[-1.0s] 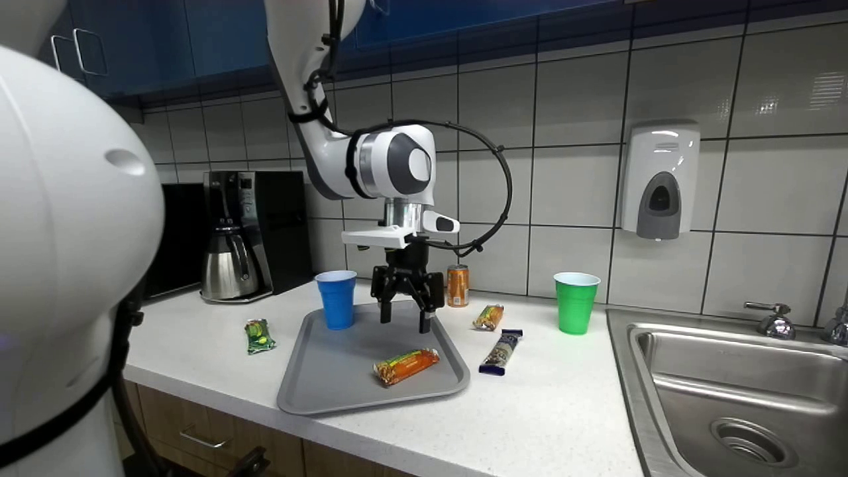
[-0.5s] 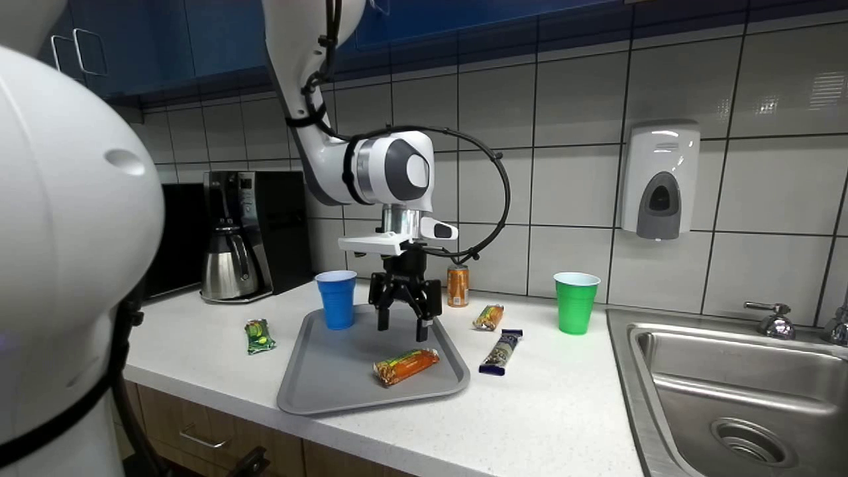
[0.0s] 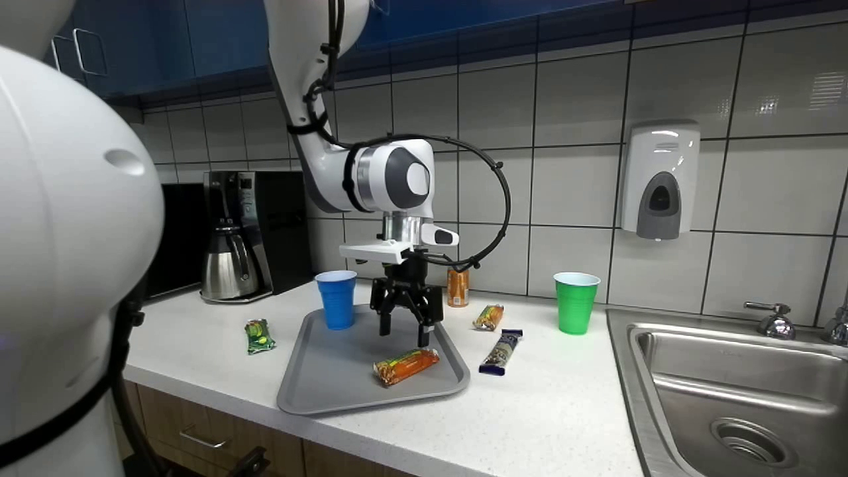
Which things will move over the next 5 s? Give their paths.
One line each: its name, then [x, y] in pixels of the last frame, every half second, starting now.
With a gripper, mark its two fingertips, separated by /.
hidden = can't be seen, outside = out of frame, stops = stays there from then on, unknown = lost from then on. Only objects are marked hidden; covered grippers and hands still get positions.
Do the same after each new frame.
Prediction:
orange granola bar packet: [405, 366] [405, 366] [405, 366] [405, 365] [401, 364] [401, 360] [407, 347] [421, 331] [445, 327] [466, 334] [483, 350]
gripper: [423, 346]/[386, 336] [426, 352]/[389, 342] [425, 359]/[389, 348] [424, 363]/[388, 352] [416, 368]/[395, 361] [415, 366]/[398, 360] [419, 350]/[402, 345] [433, 334]/[417, 330] [458, 330]/[440, 325] [484, 335]/[465, 330] [511, 345]/[491, 340]

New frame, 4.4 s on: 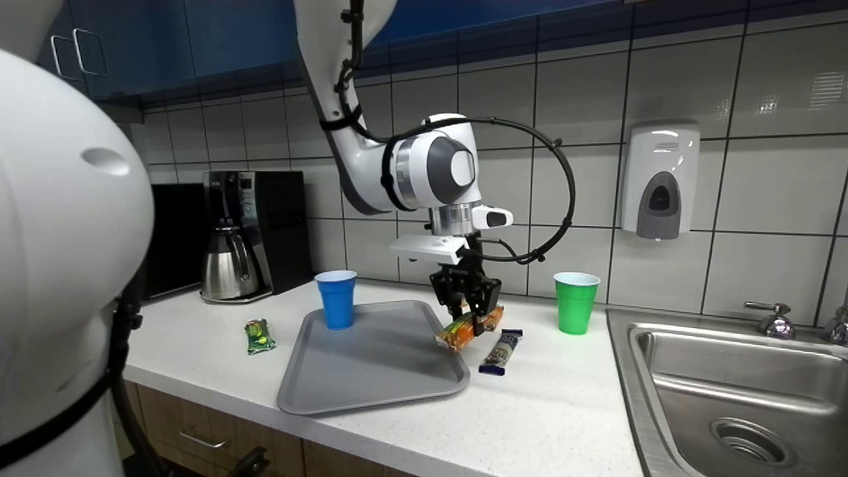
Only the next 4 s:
orange granola bar packet: [462, 331] [480, 347] [497, 363] [513, 378] [512, 387] [512, 395] stops
gripper: [478, 334]/[460, 329] [506, 342]/[486, 337] [525, 361]/[504, 355] [531, 384]/[509, 377] [530, 401]/[508, 394] [543, 399]/[499, 386] [539, 378]/[493, 366] [518, 350]/[474, 341] [482, 325]/[441, 318]

